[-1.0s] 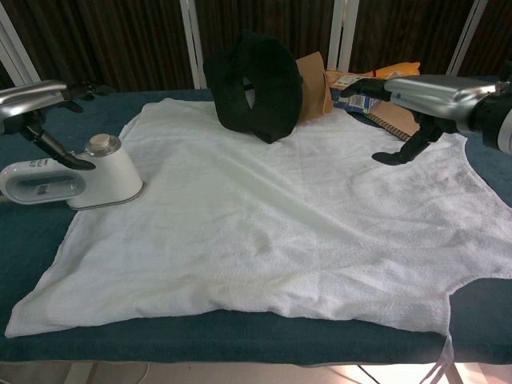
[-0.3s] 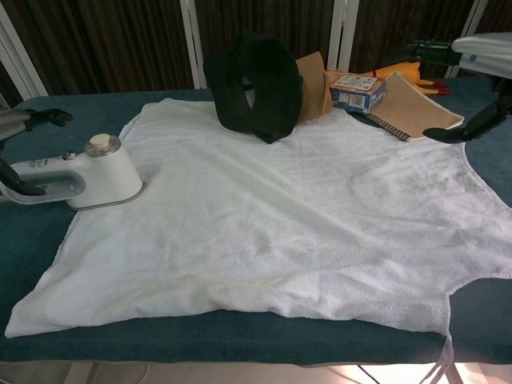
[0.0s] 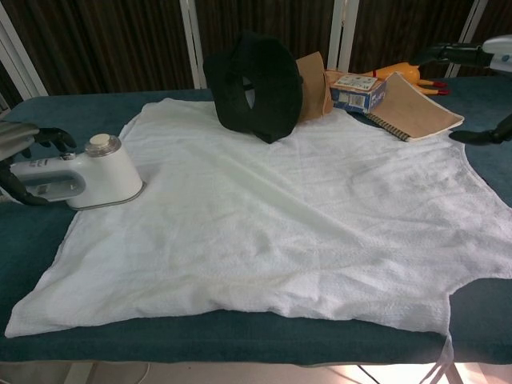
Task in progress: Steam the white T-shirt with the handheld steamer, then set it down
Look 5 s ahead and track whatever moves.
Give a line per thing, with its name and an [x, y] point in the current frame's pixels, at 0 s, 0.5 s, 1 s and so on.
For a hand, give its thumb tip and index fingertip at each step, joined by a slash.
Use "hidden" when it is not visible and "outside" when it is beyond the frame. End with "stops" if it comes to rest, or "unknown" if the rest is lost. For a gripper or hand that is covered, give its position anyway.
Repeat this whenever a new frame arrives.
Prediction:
white handheld steamer: [78, 177] [78, 177] [81, 182] [82, 186] [82, 186] [113, 165] [167, 167] [179, 168] [126, 147] [163, 176] [166, 201]
left robot hand: [48, 202]/[76, 146] [73, 190]/[82, 152] [83, 195]/[87, 157] [85, 199]/[87, 161] [78, 199]/[88, 162] [110, 176]/[113, 138] [168, 180]/[164, 142] [182, 179]/[175, 147] [131, 157]/[121, 127] [168, 187]/[157, 153] [170, 211]/[167, 172]
right robot hand: [450, 135]/[410, 62] [465, 143]/[423, 72] [480, 142]/[439, 74] [489, 141]/[446, 73] [496, 146]/[457, 75] [503, 152]/[459, 83] [510, 151]/[466, 82] outside outside outside outside

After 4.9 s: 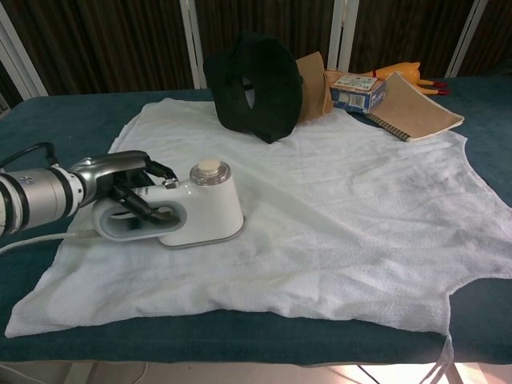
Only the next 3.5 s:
white handheld steamer: [174, 209] [135, 168] [109, 139] [79, 155] [83, 166] [90, 168] stops
left robot hand: [178, 219]/[175, 179] [137, 177]/[136, 145] [111, 150]/[102, 115] [81, 165]/[74, 133] [91, 178]/[86, 139] [105, 151]/[96, 105] outside outside

